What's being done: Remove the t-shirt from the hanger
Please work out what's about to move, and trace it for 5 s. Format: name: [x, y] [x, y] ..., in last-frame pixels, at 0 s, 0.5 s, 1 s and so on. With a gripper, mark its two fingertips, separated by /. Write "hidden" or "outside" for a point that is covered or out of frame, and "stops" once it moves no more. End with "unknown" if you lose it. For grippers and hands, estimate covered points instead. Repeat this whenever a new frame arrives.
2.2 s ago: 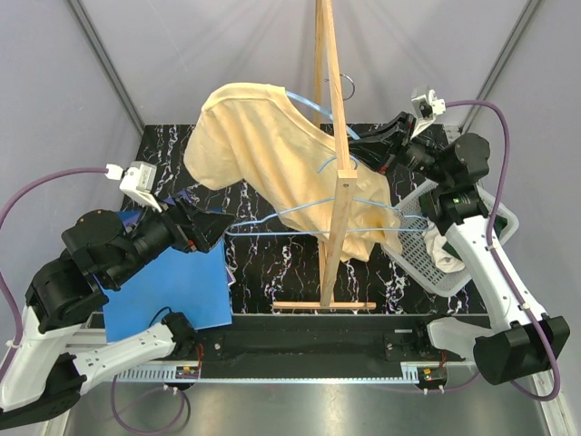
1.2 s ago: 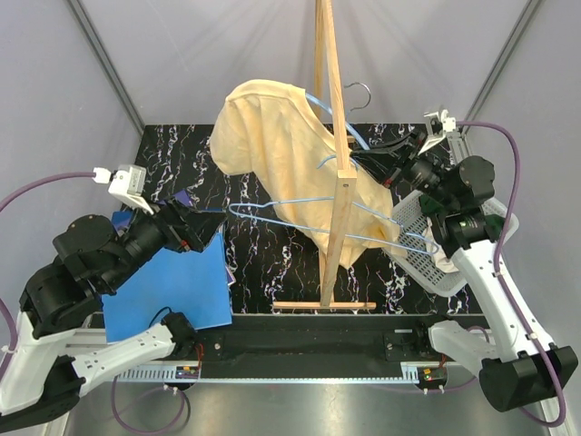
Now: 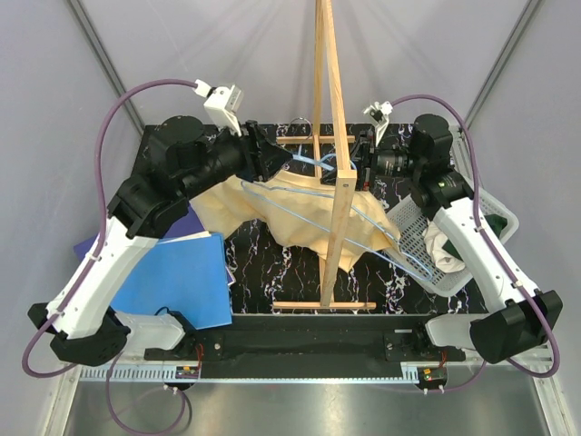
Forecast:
yellow t-shirt: [295, 215] [297, 216] [298, 216] [299, 215] [293, 209] [289, 206] [295, 210] [305, 212] [305, 216] [299, 222] [293, 229]
blue arched hanger with wavy bar: [286, 177] [286, 180] [287, 180] [287, 178] [281, 172] [277, 171] [276, 177] [273, 181] [266, 182] [252, 168] [238, 154]
robot's left gripper: [277, 150]/[291, 154] [289, 150]/[304, 155] [295, 148]/[309, 153] [297, 148]/[297, 148] [274, 134]/[274, 134] [270, 133]/[270, 133] [268, 144]/[268, 144] [258, 147]/[258, 147] [244, 151]/[244, 151] [235, 153]/[235, 153] [223, 155]/[223, 155]
robot's right gripper: [322, 179]/[322, 177] [316, 183]/[316, 181] [315, 183]/[315, 182] [327, 178]/[344, 164] [357, 189]/[384, 186] [358, 208]/[373, 205] [391, 198]/[391, 198] [418, 213]/[418, 213] stops

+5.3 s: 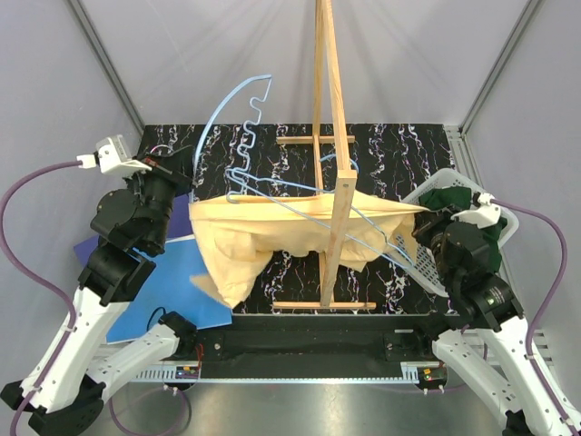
yellow t-shirt: [289, 233] [277, 229] [286, 236] [304, 247] [348, 200] [437, 150] [486, 136] [483, 153] [505, 199] [504, 205] [451, 154]
blue arched hanger with wavy bar: [229, 145] [249, 145] [290, 134] [268, 132] [211, 191] [201, 211] [195, 216] [193, 219] [192, 220] [190, 223] [186, 226]
robot's left gripper: [186, 146]/[186, 146] [217, 129]/[217, 129] [254, 103]/[254, 103] [239, 94]/[239, 94] [185, 145]/[185, 145] [179, 166]/[179, 166] [174, 170]/[174, 170] [172, 172]/[172, 172] [172, 174]/[172, 174] [169, 177]/[169, 177] [165, 178]/[165, 178]
robot's right gripper: [421, 211]/[421, 211] [377, 203]/[377, 203] [355, 189]/[355, 189] [367, 176]/[367, 176] [406, 100]/[406, 100] outside outside outside outside outside [571, 16]/[571, 16]

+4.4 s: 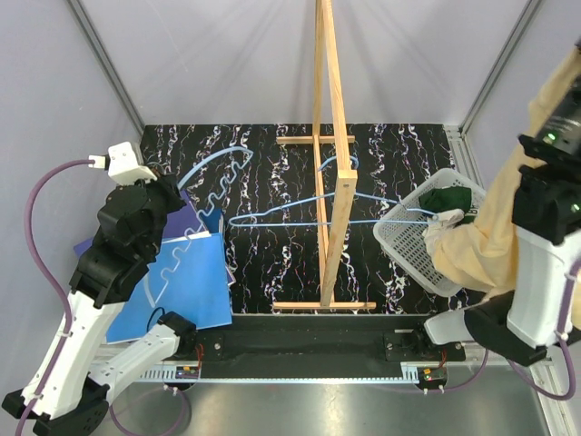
yellow t-shirt: [517, 218] [464, 167] [469, 183] [456, 218] [438, 232] [431, 238] stops
blue arched hanger with wavy bar: [192, 222] [187, 225] [186, 226] [191, 224] [197, 224] [206, 224] [228, 215] [248, 211] [263, 212] [272, 213] [288, 197]
thin blue triangular hanger: [330, 206] [328, 210] [328, 215] [325, 212] [322, 213] [320, 215] [320, 218] [327, 221] stops
robot's left gripper: [172, 175]/[172, 175] [165, 178]/[165, 178] [165, 178]/[165, 178] [178, 173]/[178, 173] [179, 174]/[179, 174] [201, 176]/[201, 176] [229, 170]/[229, 170] [255, 171]/[255, 171] [275, 174]/[275, 174] [284, 177]/[284, 177] [269, 176]/[285, 176]
robot's right gripper: outside outside outside [534, 112]/[534, 112] [480, 146]/[480, 146] [432, 232]/[434, 233] [430, 186]/[457, 207] [378, 201]/[400, 212] [345, 208]/[354, 210] [344, 211]/[345, 210] [353, 208]/[354, 208]

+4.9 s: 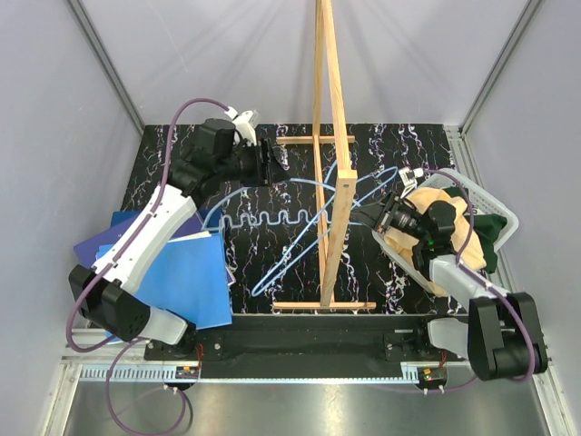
blue arched hanger with wavy bar: [281, 204] [319, 161] [336, 129] [334, 107] [332, 96] [334, 88] [335, 85] [336, 82] [331, 90] [331, 101] [308, 89]
robot's left gripper: [275, 177]/[288, 176] [239, 176]/[260, 176] [217, 207]/[243, 208] [209, 217]/[237, 218] [206, 218]/[233, 220] [206, 219]/[234, 220] [206, 219]/[234, 220] [207, 219]/[234, 220] [206, 219]/[234, 221] [207, 219]/[234, 221] [214, 223]/[241, 226]
robot's right gripper: [348, 211]/[348, 210] [380, 190]/[381, 191] [398, 143]/[398, 144] [401, 122]/[401, 122] [403, 117]/[403, 117] [408, 109]/[409, 109] [410, 109]/[410, 109] [414, 106]/[414, 106] [408, 111]/[409, 111] [401, 119]/[402, 119] [405, 136]/[420, 148]

